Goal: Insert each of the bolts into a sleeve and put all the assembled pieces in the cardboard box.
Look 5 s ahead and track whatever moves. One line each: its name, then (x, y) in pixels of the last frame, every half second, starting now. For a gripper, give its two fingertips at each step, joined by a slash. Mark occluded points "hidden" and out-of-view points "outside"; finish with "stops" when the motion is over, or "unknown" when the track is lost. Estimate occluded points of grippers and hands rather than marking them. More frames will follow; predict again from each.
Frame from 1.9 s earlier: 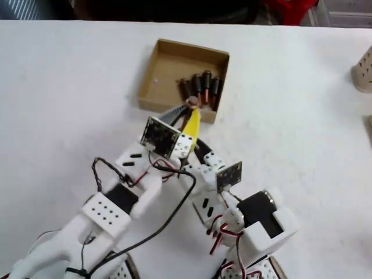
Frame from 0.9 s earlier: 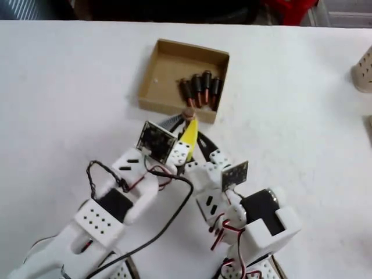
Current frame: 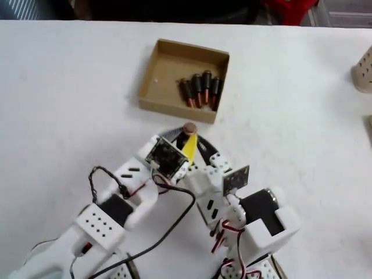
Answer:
copper bolt: (188, 133) (196, 135) (196, 135) (196, 135) (196, 133) (198, 127) (199, 120) (196, 86) (183, 57) (175, 73) hidden
black sleeve: (187, 135) (195, 135) (195, 135) (195, 135) (195, 134) (197, 127) (199, 121) (196, 87) (183, 57) (174, 71) hidden
left gripper: (184, 128)/(195, 133) (174, 134)/(210, 146) (174, 123)/(213, 141) (116, 129)/(136, 137) (72, 137)/(77, 137) (81, 148)/(86, 148) (90, 159)/(96, 160) stops
right gripper: (180, 134)/(194, 132) (188, 134)/(202, 131) (188, 134)/(202, 131) (188, 134)/(202, 131) (188, 132)/(203, 130) (189, 125)/(204, 123) (190, 119)/(206, 117) (186, 86)/(202, 84) (176, 58)/(189, 56) (170, 73)/(182, 71) (172, 86)/(184, 84)

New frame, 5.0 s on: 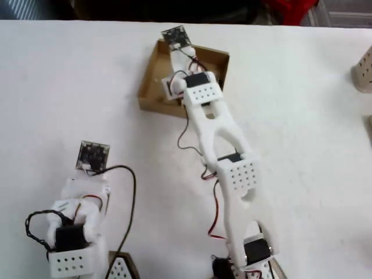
right gripper: (172, 86)/(184, 84) (171, 90)/(184, 88) (177, 91)/(191, 88) (184, 96)/(198, 94) (191, 101)/(204, 99) (200, 111)/(212, 109) (215, 131)/(228, 129) (231, 148)/(243, 146) (243, 160)/(255, 158) (236, 169)/(246, 168) (217, 190)/(226, 187)

